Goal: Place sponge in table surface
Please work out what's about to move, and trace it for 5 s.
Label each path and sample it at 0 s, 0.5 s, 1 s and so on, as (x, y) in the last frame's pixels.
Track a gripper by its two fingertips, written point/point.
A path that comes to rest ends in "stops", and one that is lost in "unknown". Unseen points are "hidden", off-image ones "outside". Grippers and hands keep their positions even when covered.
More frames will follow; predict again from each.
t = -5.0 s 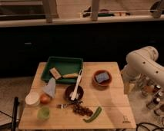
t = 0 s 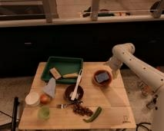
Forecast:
robot's right gripper: (114, 79)/(104, 66) (114, 79)/(104, 67) (114, 80)/(104, 68) (114, 80)/(104, 69) (112, 80)/(101, 69) (111, 81)/(100, 70) (110, 83)/(99, 72) (108, 82)/(99, 72) (107, 81)/(98, 73) (106, 82)/(98, 74) (104, 78)/(103, 77)

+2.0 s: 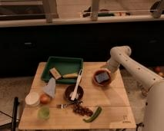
blue sponge: (102, 77) (102, 77) (102, 77) (102, 77) (102, 77) (103, 78) (104, 78) (103, 79) (103, 80) (103, 81) (103, 82)
robot's right gripper: (112, 80)/(101, 69) (111, 81)/(100, 70) (110, 83)/(99, 72) (108, 82)/(99, 72) (107, 81)/(98, 73) (106, 82)/(98, 74) (104, 78)/(103, 77) (105, 76)/(104, 75) (105, 75)/(104, 74) (105, 73)/(105, 72) (102, 77)/(102, 76)

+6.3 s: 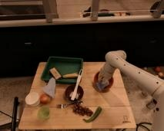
blue sponge: (102, 84) (101, 85) (100, 87) (98, 88) (97, 90) (96, 93) (95, 95) (95, 95) (94, 94) stops
robot's right gripper: (101, 82)/(100, 82) (100, 83)/(99, 82) (99, 85)/(98, 84) (97, 86)/(96, 85) (96, 88)/(95, 87) (95, 91)/(94, 90) (95, 93)/(93, 92) (100, 96)/(88, 91) (103, 96)/(86, 89) (102, 94)/(86, 88) (102, 93)/(85, 87)

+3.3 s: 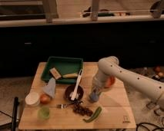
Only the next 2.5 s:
robot's right gripper: (98, 95)/(89, 92) (102, 96)/(86, 89) (102, 95)/(86, 88) (102, 94)/(85, 88) stops

